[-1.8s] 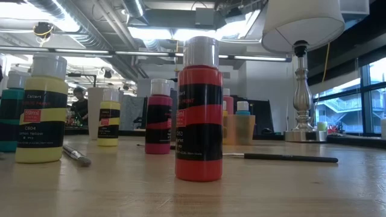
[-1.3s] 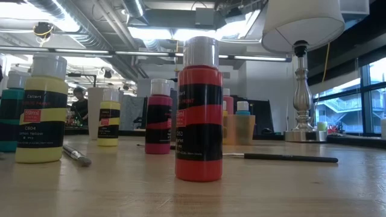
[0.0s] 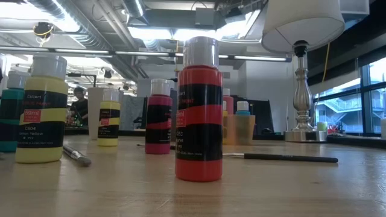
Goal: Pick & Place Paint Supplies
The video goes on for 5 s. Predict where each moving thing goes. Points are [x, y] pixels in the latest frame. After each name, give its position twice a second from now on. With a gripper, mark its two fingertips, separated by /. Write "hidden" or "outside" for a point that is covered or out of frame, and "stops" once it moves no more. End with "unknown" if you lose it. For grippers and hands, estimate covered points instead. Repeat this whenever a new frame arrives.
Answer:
robot's left gripper: outside outside [111, 45]/[112, 44] [111, 69]/[111, 69] [114, 73]/[114, 72] [115, 81]/[115, 81] [115, 85]/[115, 84] [114, 84]/[116, 81] [117, 60]/[120, 56] [117, 17]/[116, 8] outside

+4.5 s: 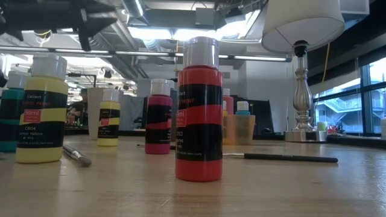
robot's left gripper: [117, 17]/[116, 8] outside outside outside outside outside outside outside outside [14, 25]/outside [37, 49]/outside

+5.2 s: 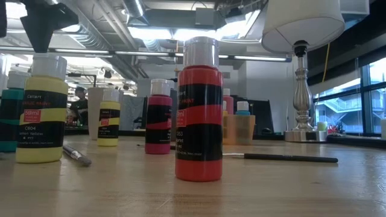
robot's left gripper: [41, 55]/outside [42, 63]/[1, 49] [40, 78]/outside [28, 93]/outside [38, 86]/[3, 82] [43, 89]/[10, 86] [43, 89]/[9, 86] [39, 89]/[15, 86] [37, 89]/[17, 87] [38, 89]/[20, 87] [28, 83]/[8, 80]

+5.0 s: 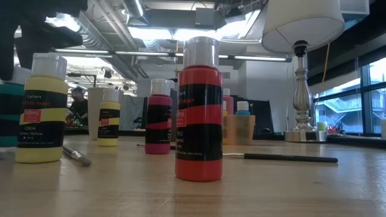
teal paint bottle: [12, 107] [16, 86] [50, 37] [87, 24] [126, 35] [165, 47] [185, 65] hidden hidden hidden hidden
robot's left gripper: [28, 83]/[8, 80] [35, 62]/[17, 58] [56, 15]/[42, 9] [101, 2]/outside [141, 25]/[135, 22] [175, 30]/[169, 28] [186, 53]/[180, 52] [193, 63]/[187, 62] [194, 75]/[188, 74] [193, 80]/[187, 79] [194, 87]/[189, 86]

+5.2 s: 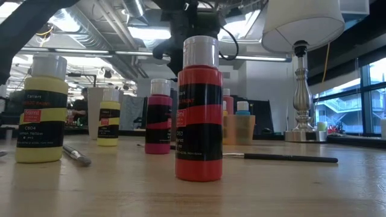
robot's left gripper: [195, 90]/[189, 89] [195, 93]/[189, 92] [195, 94]/[189, 93] [195, 100]/[189, 99] [196, 104]/[191, 104] [196, 106]/[190, 105] [197, 108]/[191, 107] [195, 110]/[186, 108] [196, 110]/[187, 109] [197, 105]/[188, 107] [196, 102]/[186, 104]

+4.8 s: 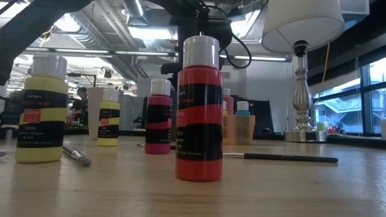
robot's left gripper: [196, 104]/[186, 106] [196, 94]/[187, 97] [195, 75]/[185, 79] [177, 53]/[167, 52] [173, 67]/[168, 62] [174, 66]/[171, 61] [171, 77]/[169, 73] [171, 82]/[169, 78] [171, 84]/[170, 80] [171, 88]/[170, 84] [170, 91]/[170, 88]

